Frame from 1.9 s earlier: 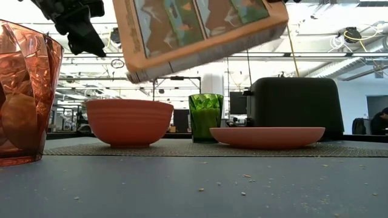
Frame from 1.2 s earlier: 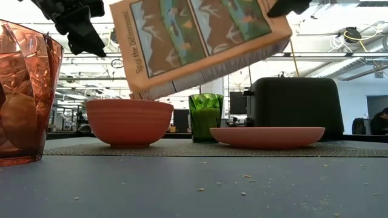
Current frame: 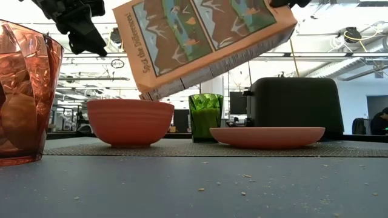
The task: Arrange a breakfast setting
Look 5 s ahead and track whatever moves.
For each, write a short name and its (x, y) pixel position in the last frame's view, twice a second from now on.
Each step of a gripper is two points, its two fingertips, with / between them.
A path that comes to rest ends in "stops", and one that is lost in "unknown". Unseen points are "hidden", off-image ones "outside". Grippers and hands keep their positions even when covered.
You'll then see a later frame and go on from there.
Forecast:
orange cereal box: (203, 33) (202, 31) (206, 32) (204, 32) (208, 41) (208, 31) (206, 30) (202, 11) (200, 1) hidden hidden
red bowl: (130, 122) (130, 122) (130, 122) (130, 122) (139, 119) (134, 122) stops
robot's left gripper: (106, 55)/(105, 47) (106, 55)/(105, 47) (106, 55)/(105, 47) (106, 55)/(105, 47) (106, 55)/(105, 47) (106, 55)/(105, 47) (106, 55)/(105, 47) (106, 55)/(105, 47) (106, 55)/(105, 47) (124, 36)/(123, 27) (161, 2)/outside
robot's right gripper: (272, 2)/(262, 16) outside/(261, 14) outside/(264, 13) outside/(263, 13) (276, 7)/(266, 21) outside/(263, 7) outside/(265, 10) outside outside outside outside

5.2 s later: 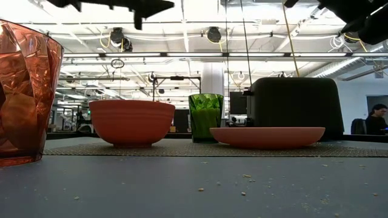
robot's left gripper: (176, 5)/outside (193, 4)/outside outside outside outside outside outside outside outside outside outside

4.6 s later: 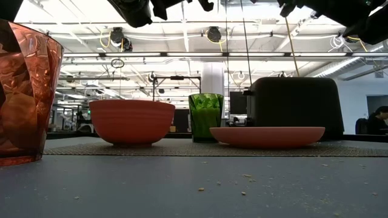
orange cereal box: hidden hidden hidden hidden hidden hidden (131, 7) (116, 31) (106, 57) (99, 75) (97, 82)
robot's left gripper: outside outside outside outside outside outside outside (102, 46)/(110, 46) (93, 77)/(101, 78) (86, 95)/(94, 96) (85, 103)/(93, 103)

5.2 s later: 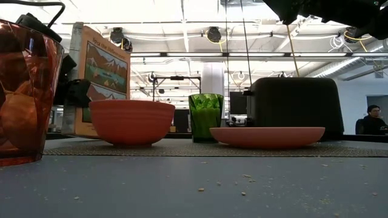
orange cereal box: (97, 82) (98, 83) (100, 83) (101, 84) (101, 84) (101, 84) (100, 84) (99, 84) (100, 84) (106, 83) (117, 87)
robot's left gripper: (85, 103)/(93, 103) (83, 103)/(96, 103) (79, 102)/(98, 103) (77, 99)/(98, 99) (82, 84)/(103, 82) (83, 63)/(104, 59) (79, 53)/(100, 47) (75, 42)/(95, 33) (74, 30)/(92, 18) (69, 9)/outside (71, 8)/outside

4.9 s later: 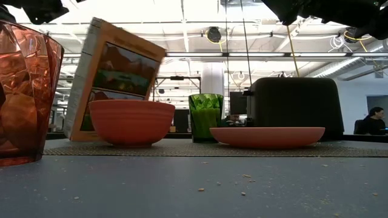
orange cereal box: (113, 84) (131, 100) stops
robot's left gripper: (71, 8)/outside (74, 10)/outside (79, 14)/outside (111, 29)/(121, 7) (124, 38)/(133, 18) stops
robot's right gripper: outside outside outside outside/(257, 7) (265, 13)/(277, 20) (262, 58)/(273, 62) (277, 73)/(285, 73) (281, 76)/(287, 76) (279, 80)/(284, 79) (281, 81)/(284, 80) (282, 81)/(284, 80)

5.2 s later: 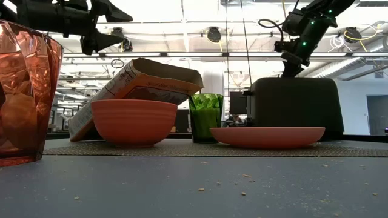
slice of toast: hidden hidden hidden (284, 74) (276, 47) (274, 26) (271, 23) (266, 47) (277, 105) (277, 113) (275, 120)
robot's right gripper: (282, 81)/(283, 80) (283, 80)/(283, 80) (282, 77)/(282, 77) (284, 60)/(284, 60) (285, 38)/(285, 38) (281, 6)/(281, 7) (276, 17)/(275, 18) (273, 33)/(272, 34) (280, 80)/(280, 80) (281, 90)/(281, 90) (275, 98)/(275, 99)

